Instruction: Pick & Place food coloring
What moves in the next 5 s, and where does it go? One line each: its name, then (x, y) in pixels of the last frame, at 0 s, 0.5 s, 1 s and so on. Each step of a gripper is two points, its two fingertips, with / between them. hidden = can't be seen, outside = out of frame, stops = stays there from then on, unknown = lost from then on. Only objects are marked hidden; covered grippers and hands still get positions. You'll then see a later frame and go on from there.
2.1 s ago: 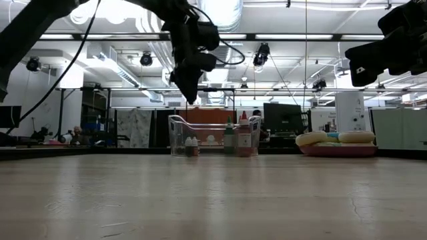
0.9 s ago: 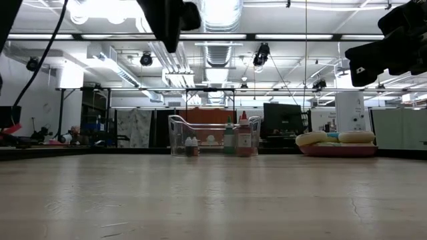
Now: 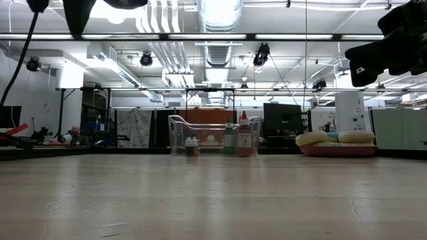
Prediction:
small dark food coloring bottle: hidden hidden hidden hidden hidden hidden hidden (10, 133) (123, 83) (167, 86) (200, 99)
robot's left gripper: (74, 31)/(48, 18) (29, 87)/outside (1, 117)/outside outside outside outside outside (19, 119)/(12, 118) (126, 74)/(124, 72) (192, 72)/(192, 71) (211, 87)/(212, 87)

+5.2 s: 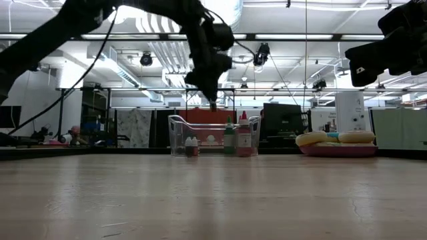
small dark food coloring bottle: (213, 103) (214, 130) (212, 136) (209, 139) (209, 142) (208, 145) stops
robot's left gripper: (212, 101)/(213, 101) (213, 127)/(214, 127) (209, 130)/(210, 131) (208, 139)/(209, 139) (206, 142)/(208, 143) (205, 141)/(208, 141) (206, 117)/(209, 117) (214, 94)/(216, 93) (214, 100)/(215, 99) (174, 96)/(172, 94) (93, 100)/(82, 97)

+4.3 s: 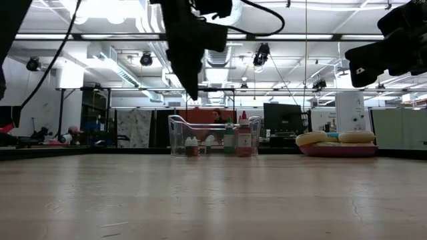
robot's left gripper: (194, 98)/(194, 97) (128, 96)/(122, 94) (34, 103)/(13, 99) outside outside outside outside outside outside outside (55, 102)/(48, 100)

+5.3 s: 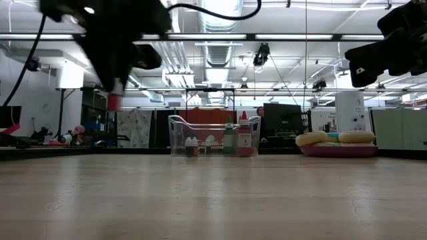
small red food coloring bottle: (115, 96) (173, 85) (194, 88) (199, 94) (200, 97) (204, 111) (205, 123) (205, 134) (204, 145) stops
robot's left gripper: (117, 95)/(113, 94) (174, 81)/(174, 80) (193, 87)/(194, 86) (200, 90)/(201, 89) (196, 91)/(197, 91) (201, 105)/(202, 105) (203, 121)/(204, 121) (202, 133)/(203, 133) (202, 141)/(203, 141) stops

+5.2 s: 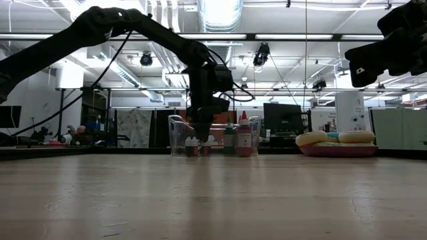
robot's left gripper: (202, 139)/(203, 140) (206, 115)/(208, 115) (210, 109)/(212, 109) (222, 103)/(223, 102) (228, 100)/(228, 98) (214, 97)/(215, 94) (187, 80)/(184, 75) (149, 63)/(141, 56) (87, 57)/(48, 42) outside outside

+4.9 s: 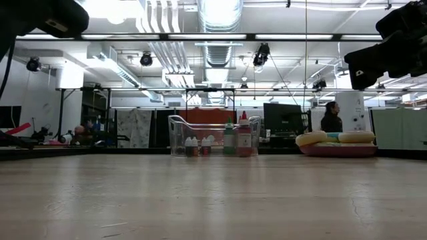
small dark green food coloring bottle: hidden hidden hidden hidden hidden hidden hidden hidden (90, 90) (123, 97) (151, 99)
robot's left gripper: outside outside outside outside outside outside outside outside (58, 87)/(52, 84) (125, 94)/(123, 92) (151, 96)/(151, 95)

